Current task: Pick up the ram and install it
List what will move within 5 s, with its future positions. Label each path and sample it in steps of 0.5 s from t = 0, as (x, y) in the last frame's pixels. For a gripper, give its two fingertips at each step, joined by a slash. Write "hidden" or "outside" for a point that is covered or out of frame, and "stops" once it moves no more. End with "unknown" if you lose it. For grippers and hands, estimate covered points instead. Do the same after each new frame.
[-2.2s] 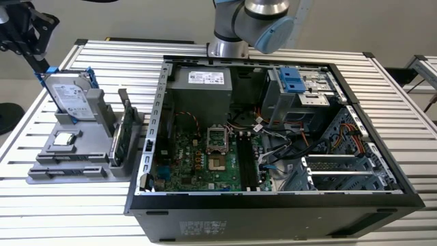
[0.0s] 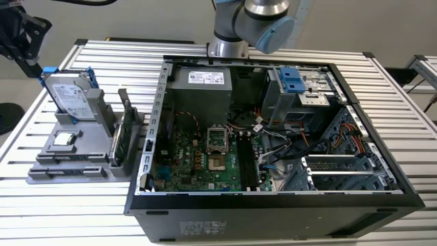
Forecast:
gripper: (35, 76)/(35, 76) (34, 77)/(34, 77) (33, 78)/(33, 78) (31, 79)/(31, 79) (30, 80)/(30, 80) (29, 81)/(29, 81) (27, 81)/(27, 81) (26, 82)/(26, 82) (24, 84)/(24, 84) (23, 85)/(23, 85) (21, 87)/(21, 87)

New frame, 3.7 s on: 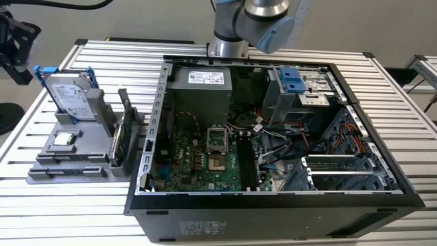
gripper: (25, 83)/(25, 83) (24, 84)/(24, 84) (22, 86)/(22, 86) (20, 88)/(20, 88) (19, 90)/(19, 90) (17, 92)/(17, 92) (15, 94)/(15, 94) (14, 96)/(14, 96) stops

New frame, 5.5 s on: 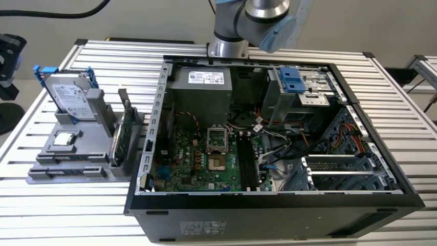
gripper: (11, 98)/(11, 98) (11, 98)/(11, 98) (11, 98)/(11, 98) (11, 98)/(11, 98) (13, 100)/(13, 100) (15, 102)/(15, 102) (17, 105)/(17, 105) (19, 106)/(19, 106) (19, 106)/(19, 106) (36, 102)/outside (43, 100)/outside

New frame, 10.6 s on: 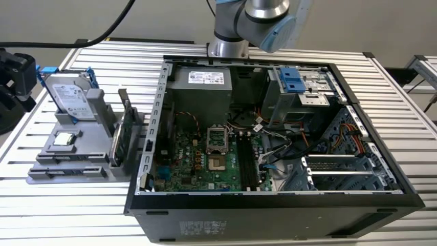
gripper: (43, 106)/outside (43, 108)/outside (42, 110)/outside (42, 113)/outside (41, 115)/outside (40, 117)/(2, 99) (38, 119)/(4, 98) (36, 120)/(7, 97) (34, 123)/(9, 97) (32, 125)/(12, 97) (30, 127)/(15, 96)

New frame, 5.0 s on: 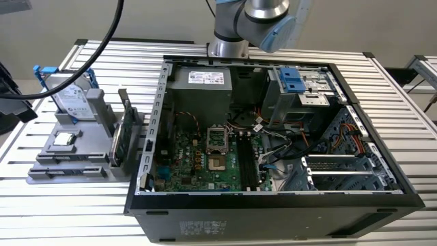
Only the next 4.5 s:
gripper: (30, 127)/(15, 96) (28, 128)/(17, 96) (25, 130)/(20, 96) (23, 132)/(22, 96) (21, 133)/(25, 96) (19, 134)/(27, 97) (17, 136)/(30, 98) (15, 138)/(32, 98) (13, 139)/(33, 100) (13, 141)/(35, 101)

